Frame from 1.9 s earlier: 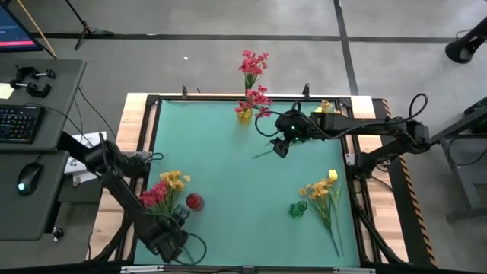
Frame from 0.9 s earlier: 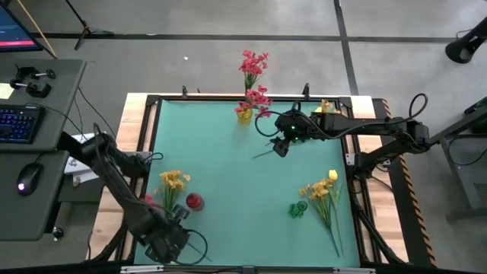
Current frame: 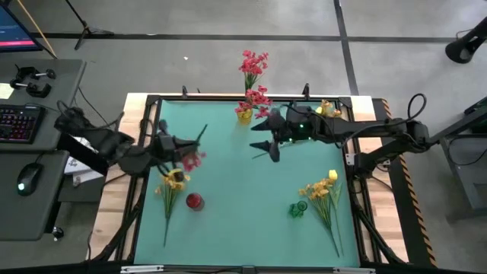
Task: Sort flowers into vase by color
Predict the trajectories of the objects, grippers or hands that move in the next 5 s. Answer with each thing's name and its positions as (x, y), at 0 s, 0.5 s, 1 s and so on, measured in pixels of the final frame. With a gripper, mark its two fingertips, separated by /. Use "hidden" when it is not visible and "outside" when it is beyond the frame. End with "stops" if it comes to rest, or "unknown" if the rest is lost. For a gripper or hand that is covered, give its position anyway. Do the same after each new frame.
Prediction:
pink flower bunch: (193, 154) (211, 152) (226, 167) (227, 169) (226, 171) (225, 172) (223, 170) (221, 165) (222, 160) (237, 155) (233, 131)
robot's left gripper: (199, 142)/(199, 142) (214, 136)/(214, 136) (236, 148)/(236, 148) (235, 151)/(235, 151) (235, 150)/(235, 150) (235, 151)/(235, 151) (236, 149)/(236, 150) (235, 139)/(235, 142) (210, 120)/(209, 128) (212, 146)/(211, 155) (201, 168)/(199, 178)
robot's right gripper: (250, 145)/(252, 131) (249, 151)/(252, 136) (246, 146)/(243, 140) (242, 139)/(240, 134) (237, 142)/(234, 138) (235, 139)/(233, 135) (235, 136)/(235, 136) (241, 131)/(241, 130) (251, 127)/(251, 127) (253, 153)/(253, 153) (227, 127)/(227, 127)

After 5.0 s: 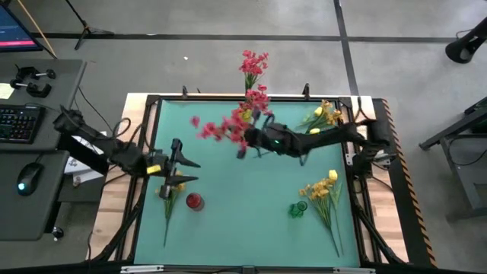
pink flower bunch: (233, 131) (225, 104) (234, 94) (234, 98) (235, 99) (238, 96) (240, 93) (243, 96) stops
robot's right gripper: (227, 127)/(227, 127) (229, 102)/(229, 102) (235, 98)/(235, 98) (235, 99)/(235, 99) (234, 102)/(234, 102) (237, 103)/(237, 103) (240, 103)/(240, 103) (236, 107)/(242, 103) (234, 111)/(244, 101) (243, 127)/(251, 115) (268, 156)/(275, 144)

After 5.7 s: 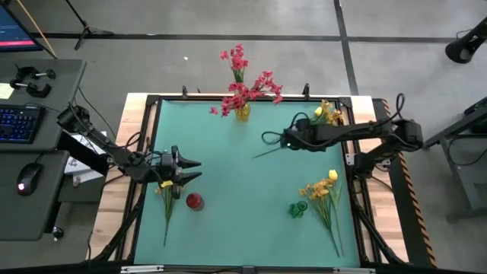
yellow tulip: (291, 142) (291, 142) (291, 142) (296, 138) (299, 138) (305, 148) (305, 161) (300, 167) (299, 167) (299, 166) (298, 171)
yellow tulip: (300, 125) (300, 125) (300, 125) (295, 115) (291, 109) stops
orange-yellow flower bunch: (315, 123) (315, 123) (315, 123) (313, 117) (311, 113) stops
robot's right gripper: (291, 138)/(304, 137) (286, 139)/(297, 142) (289, 141)/(297, 144) (299, 144)/(299, 144) (299, 138)/(299, 138) (307, 158)/(307, 158) (302, 173)/(302, 173) (301, 175)/(301, 175) stops

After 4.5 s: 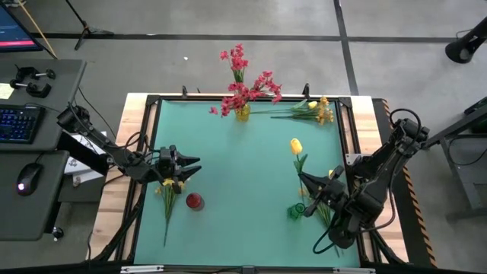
yellow tulip: (299, 166) (298, 171) (296, 176) (294, 186) (295, 191) stops
robot's right gripper: (300, 173)/(300, 173) (298, 172)/(298, 172) (297, 181)/(297, 181) (295, 190)/(296, 189) (297, 204)/(301, 191) (320, 212)/(326, 202) (337, 205)/(349, 200) (336, 207)/(347, 202) stops

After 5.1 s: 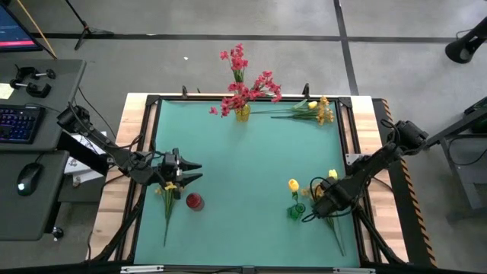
yellow tulip: (336, 204) (335, 204) (330, 202) (320, 180) (311, 159) (308, 170) (305, 177) (306, 182) (302, 193) (302, 188) (301, 186)
robot's right gripper: (334, 207)/(342, 203) (333, 205)/(341, 202) (335, 204)/(338, 203) (329, 183)/(329, 183) (306, 159)/(306, 159) (306, 178)/(306, 178) (303, 183)/(303, 183) (304, 189)/(304, 188) (307, 207)/(312, 196) (316, 184)/(324, 178) (316, 160)/(324, 155)

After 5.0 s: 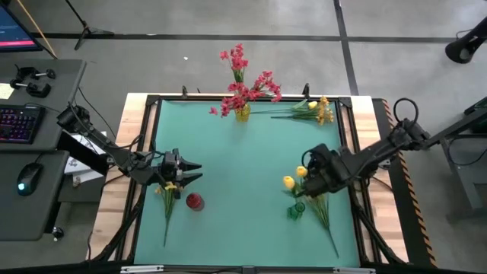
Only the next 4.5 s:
robot's right gripper: (316, 160)/(324, 155) (314, 165)/(321, 159) (310, 138)/(317, 131) (326, 75)/(336, 75) (295, 77)/(302, 79) (295, 97)/(301, 100) (286, 101)/(291, 105) (284, 105)/(290, 109) (283, 102)/(289, 106) (283, 108)/(289, 112)

